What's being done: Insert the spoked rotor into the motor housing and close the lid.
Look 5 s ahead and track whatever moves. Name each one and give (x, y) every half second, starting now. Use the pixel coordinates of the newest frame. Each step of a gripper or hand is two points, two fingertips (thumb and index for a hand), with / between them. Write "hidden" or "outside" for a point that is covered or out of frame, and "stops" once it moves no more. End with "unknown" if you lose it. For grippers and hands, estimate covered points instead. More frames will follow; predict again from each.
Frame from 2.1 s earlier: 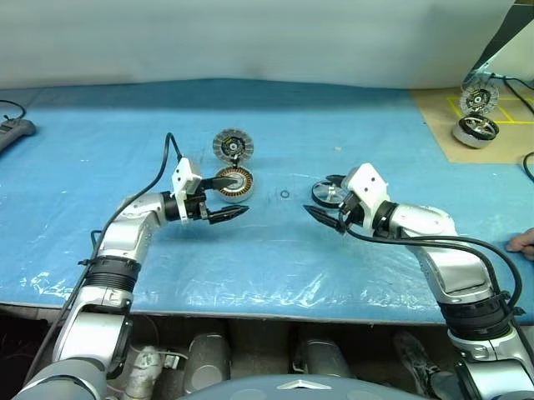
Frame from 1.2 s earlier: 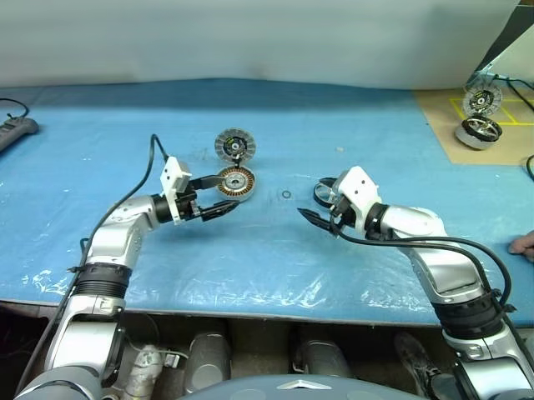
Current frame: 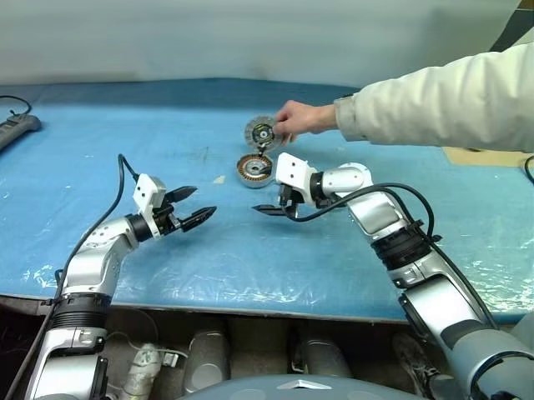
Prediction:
motor housing with copper coils: (255, 170) (256, 167) (256, 167) (256, 166) (254, 166) (253, 172) (251, 207) stops
round grey motor lid: (264, 133) (263, 130) (264, 127) (263, 127) (259, 129) (253, 136) (245, 169) (240, 172) stops
left gripper: (198, 188)/(217, 208) (214, 181)/(232, 201) (214, 193)/(232, 212) (212, 198)/(231, 218) (213, 199)/(232, 218) (215, 197)/(234, 218) (212, 198)/(231, 219) (216, 196)/(234, 218) (218, 198)/(235, 219) (221, 202)/(237, 224) (224, 203)/(239, 226)
right gripper: (259, 172)/(252, 208) (260, 148)/(253, 181) (255, 153)/(249, 186) (243, 160)/(238, 186) (246, 165)/(243, 185) (249, 171)/(249, 188) (256, 204)/(254, 225) (254, 202)/(252, 236) (276, 175)/(265, 207) (289, 175)/(269, 198) (291, 180)/(274, 199)
human hand: (273, 130)/(276, 119) (437, 220)/(426, 208) outside outside outside outside outside outside outside outside outside

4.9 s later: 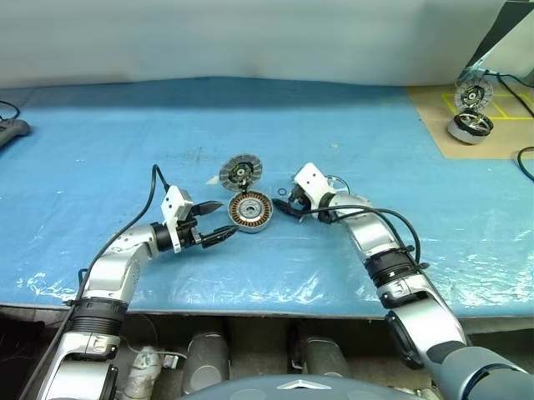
small black ring washer: (283, 192) (283, 193) (272, 195) (243, 202) (248, 209) stops
left gripper: (224, 203)/(239, 226) (224, 203)/(239, 227) (225, 203)/(239, 229) (222, 206)/(240, 233) (228, 199)/(247, 226) (229, 198)/(249, 226) (212, 196)/(234, 219) (214, 200)/(236, 223) (215, 202)/(236, 225) stops
right gripper: (292, 178)/(272, 200) (285, 188)/(279, 193) (275, 191)/(270, 196) (244, 198)/(241, 203) (249, 205)/(246, 211) (249, 205)/(246, 210) (247, 207)/(244, 212) (246, 207)/(243, 212) (247, 203)/(241, 214) (249, 197)/(242, 214) (246, 202)/(245, 206)

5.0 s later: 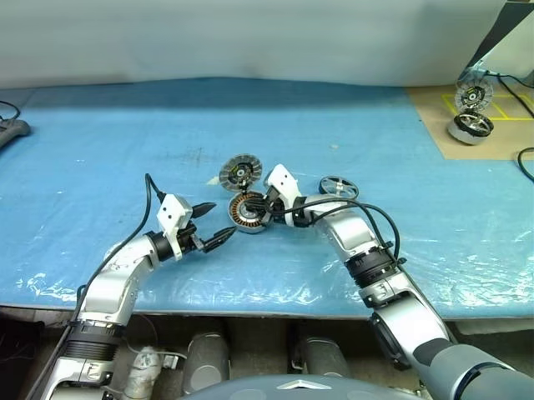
left gripper: (217, 204)/(237, 227) (219, 205)/(239, 227) (220, 203)/(240, 226) (221, 204)/(241, 227) (220, 207)/(240, 230) (223, 207)/(243, 232) (233, 206)/(252, 232) (225, 203)/(245, 227) (216, 200)/(237, 221) (220, 199)/(241, 220) (225, 201)/(245, 223)
right gripper: (246, 202)/(244, 206) (246, 206)/(245, 210) (246, 207)/(245, 212) (245, 199)/(244, 203) (241, 201)/(238, 206) (318, 166)/(309, 180) (360, 167)/(343, 191) (315, 183)/(304, 198) (265, 200)/(262, 204) (254, 204)/(252, 207) (273, 196)/(271, 204)

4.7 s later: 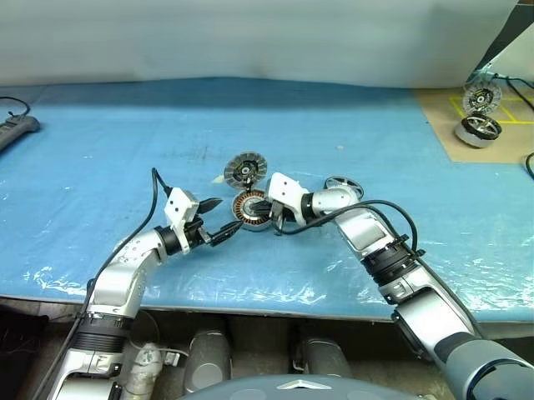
spoked rotor: (344, 189) (344, 189) (344, 189) (344, 189) (345, 191) (344, 192) (344, 192) (343, 192) (344, 194) (343, 198) (329, 202)
left gripper: (223, 199)/(244, 221) (226, 203)/(246, 225) (230, 206)/(249, 229) (232, 207)/(250, 231) (233, 207)/(252, 231) (235, 206)/(254, 230) (236, 203)/(256, 228) (241, 203)/(261, 227) (246, 205)/(266, 230) (246, 204)/(267, 230) (238, 196)/(259, 222)
right gripper: (252, 205)/(250, 208) (291, 188)/(289, 200) (331, 170)/(328, 192) (344, 164)/(346, 188) (344, 174)/(347, 196) (345, 177)/(346, 199) (343, 178)/(344, 197) (343, 178)/(342, 200) (344, 180)/(342, 204) (345, 190)/(343, 206) (332, 193)/(328, 207)

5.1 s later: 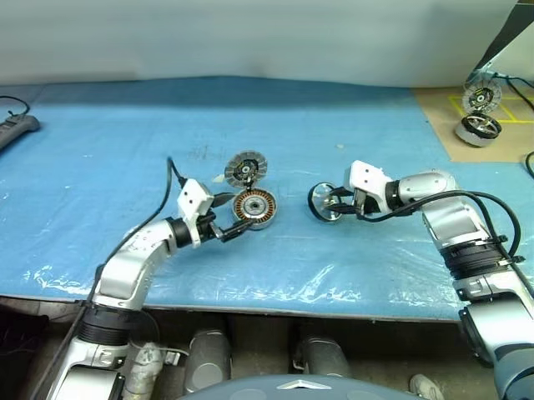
round grey motor lid: (247, 169) (247, 169) (249, 169) (259, 169) (254, 171) (252, 172) (253, 172) (252, 168) (249, 162) (249, 163) (250, 166)
spoked rotor: (325, 202) (262, 184) (261, 197) (263, 204) (259, 206) (258, 207) (258, 207) (258, 204) (257, 198) (257, 199) (258, 202)
left gripper: (236, 194)/(257, 220) (222, 197)/(242, 218) (218, 201)/(239, 222) (224, 197)/(245, 220) (227, 196)/(250, 218) (223, 199)/(245, 220) (218, 204)/(239, 225) (217, 209)/(238, 231) (221, 207)/(242, 229) (224, 208)/(244, 230) (220, 200)/(241, 220)
right gripper: (329, 193)/(325, 208) (268, 177)/(261, 190) (265, 188)/(262, 202) (265, 196)/(263, 210) (263, 191)/(260, 215) (255, 196)/(252, 210) (249, 204)/(248, 208) (246, 202)/(245, 206) (243, 190)/(241, 194) (247, 187)/(245, 190) (252, 185)/(250, 188)

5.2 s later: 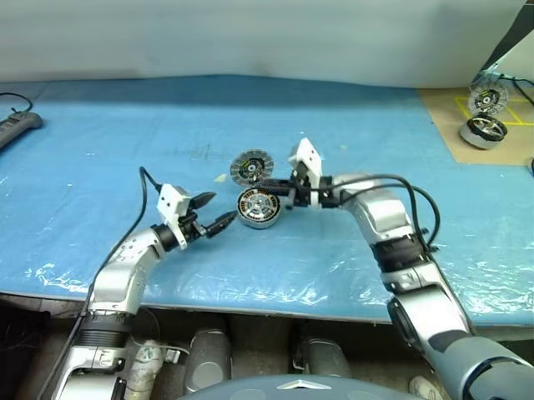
round grey motor lid: (252, 168) (254, 168) (256, 168) (265, 187) (269, 202) (269, 202) (265, 202) (260, 202) (256, 201) stops
left gripper: (216, 193)/(238, 212) (207, 157)/(210, 158) (250, 132)/(254, 134) (271, 167)/(273, 170) (273, 187)/(276, 191) (258, 180)/(260, 183) (231, 217)/(233, 219) (227, 229)/(229, 232) (229, 230)/(230, 233) (230, 229)/(232, 233) (224, 238)/(227, 242)
right gripper: (255, 182)/(253, 185) (285, 196)/(283, 198) (289, 206)/(287, 208) (310, 217)/(308, 219) (323, 209)/(319, 213) (311, 187)/(301, 196) (277, 180)/(262, 204) (264, 185)/(252, 210) (259, 185)/(250, 209) (256, 183)/(246, 207) (257, 182)/(245, 205)

